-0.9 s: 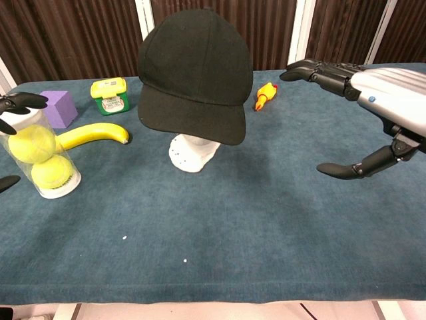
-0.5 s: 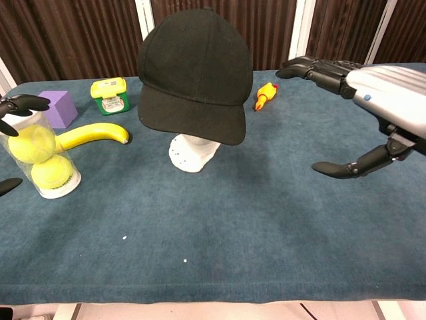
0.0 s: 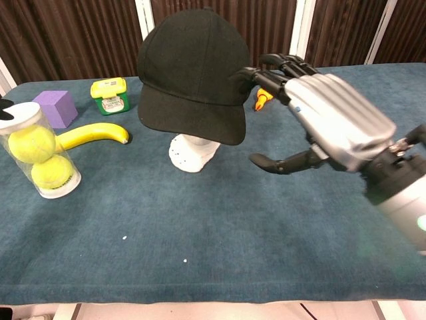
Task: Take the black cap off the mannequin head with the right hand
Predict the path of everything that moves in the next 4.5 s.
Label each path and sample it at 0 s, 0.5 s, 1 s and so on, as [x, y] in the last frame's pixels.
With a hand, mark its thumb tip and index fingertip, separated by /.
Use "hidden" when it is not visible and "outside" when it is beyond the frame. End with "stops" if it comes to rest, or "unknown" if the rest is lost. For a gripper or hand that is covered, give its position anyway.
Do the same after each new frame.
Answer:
black baseball cap: [195, 77] [195, 77] [195, 74] [198, 63] [200, 42] [205, 20] [247, 5] [335, 28] [376, 99] [373, 123]
right robot hand: [250, 157]/[230, 79] [207, 150]/[195, 82] [204, 131]/[205, 92] [213, 105]/[213, 88] [215, 75]/[217, 59] outside outside outside [386, 91]/[373, 63] [389, 166]/[365, 96]

